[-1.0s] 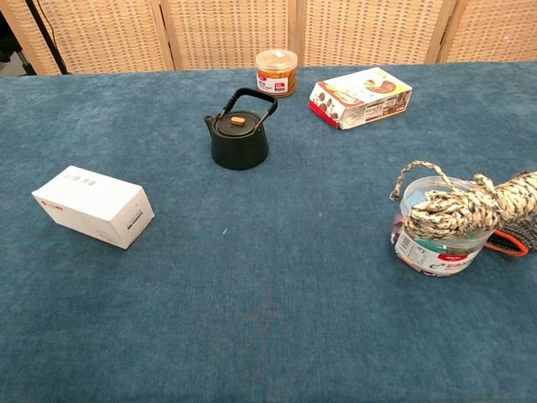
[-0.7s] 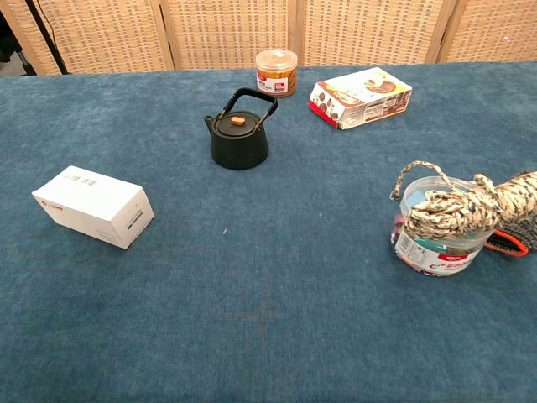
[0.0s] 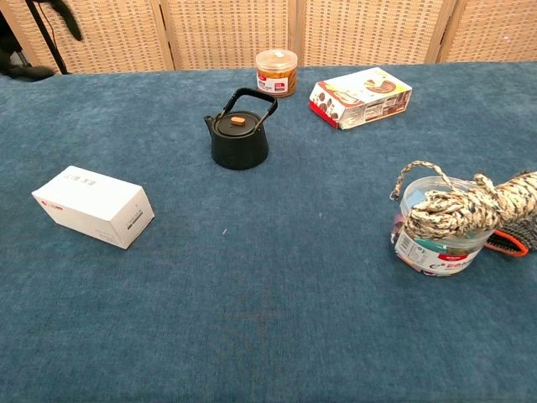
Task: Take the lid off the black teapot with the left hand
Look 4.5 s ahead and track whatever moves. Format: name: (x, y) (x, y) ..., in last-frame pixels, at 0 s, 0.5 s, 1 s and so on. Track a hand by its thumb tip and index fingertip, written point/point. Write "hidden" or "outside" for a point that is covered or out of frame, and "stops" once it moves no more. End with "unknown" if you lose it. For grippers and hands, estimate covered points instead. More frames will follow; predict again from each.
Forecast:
black teapot lid with orange knob: (237, 124) (237, 124) (237, 124) (237, 124) (237, 124) (237, 115) (210, 107) (171, 129) (169, 150) (169, 156)
left robot hand: (53, 72)/(80, 39) (170, 88)/(185, 74) (221, 115)/(229, 106) (229, 125)/(238, 114) (234, 129)/(242, 116) (233, 118)/(241, 106) (205, 110)/(214, 98) (164, 132)/(174, 119) (133, 144)/(142, 111) (58, 129)/(68, 46)

